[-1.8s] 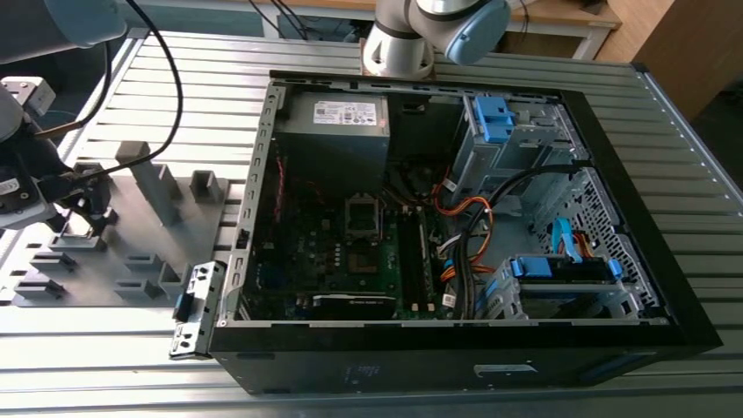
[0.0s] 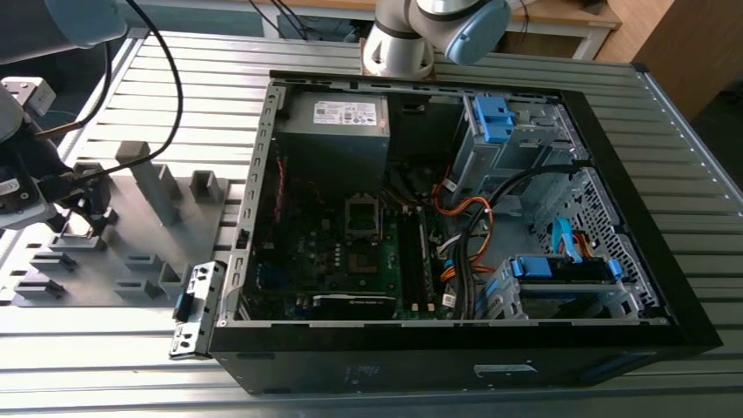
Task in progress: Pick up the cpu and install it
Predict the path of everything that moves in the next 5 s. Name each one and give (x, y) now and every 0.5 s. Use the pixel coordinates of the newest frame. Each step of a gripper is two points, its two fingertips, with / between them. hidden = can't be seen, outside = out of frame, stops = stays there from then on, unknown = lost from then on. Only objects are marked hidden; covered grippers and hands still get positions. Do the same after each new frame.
small square CPU chip: (79, 232) (79, 232) (79, 232) (79, 232) (79, 232) (78, 232) (76, 230) (75, 230) (71, 226) (68, 223) (65, 221)
gripper: (106, 234)/(69, 235) (106, 234)/(69, 235) (103, 234)/(73, 236) (103, 234)/(73, 236) (103, 234)/(73, 236) (103, 234)/(73, 235) (101, 232)/(71, 233) (101, 232)/(71, 233) (99, 230)/(68, 231) (94, 225)/(63, 226) (91, 222)/(60, 223)

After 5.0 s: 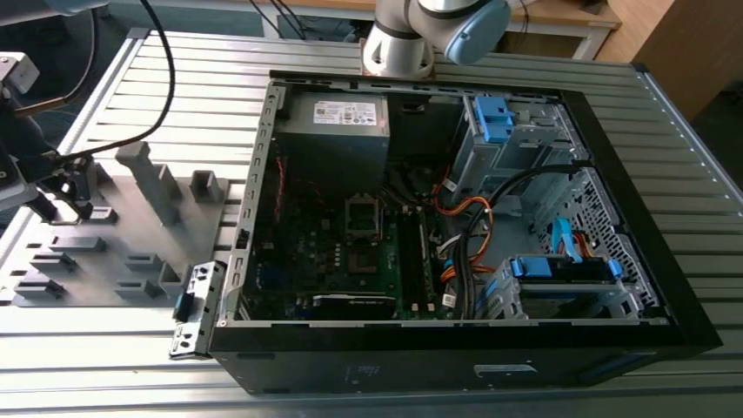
small square CPU chip: (65, 221) (65, 221) (66, 222) (69, 224) (71, 226) (74, 228) (76, 230) stops
gripper: (91, 222)/(60, 223) (91, 222)/(60, 223) (93, 223)/(61, 225) (96, 227)/(65, 228) (99, 230)/(68, 231) (100, 231)/(70, 233) stops

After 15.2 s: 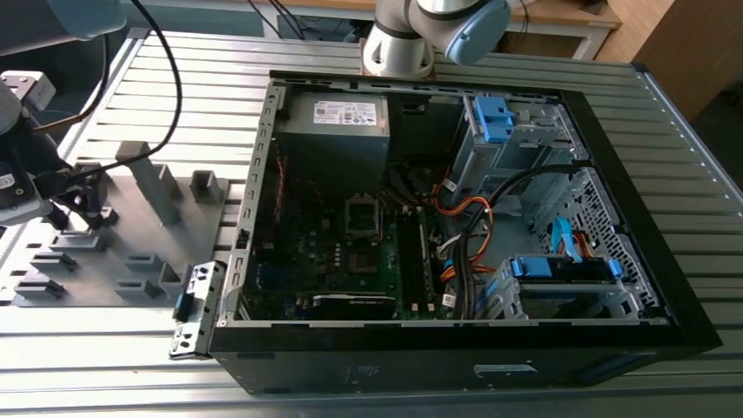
small square CPU chip: (75, 229) (74, 227) (73, 226) (72, 225) (70, 224) (68, 221) (65, 218) (62, 215) (59, 212) (55, 208) (52, 203)
gripper: (102, 232)/(72, 233) (100, 230)/(69, 230) (99, 229)/(69, 230) (98, 228)/(68, 229) (98, 228)/(68, 229) (94, 223)/(63, 224) (88, 218)/(57, 218) (87, 217)/(56, 217) (87, 216)/(55, 217) stops

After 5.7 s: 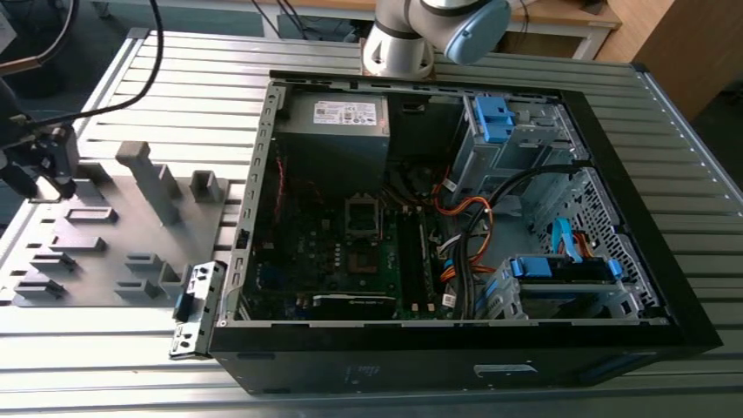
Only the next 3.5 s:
small square CPU chip: (46, 197) (38, 189) (30, 180) (22, 172) (17, 167) stops
gripper: (74, 202)/(41, 203) (67, 194)/(32, 194) (59, 185)/(24, 186) (53, 178)/(16, 179) (47, 173)/(10, 173) stops

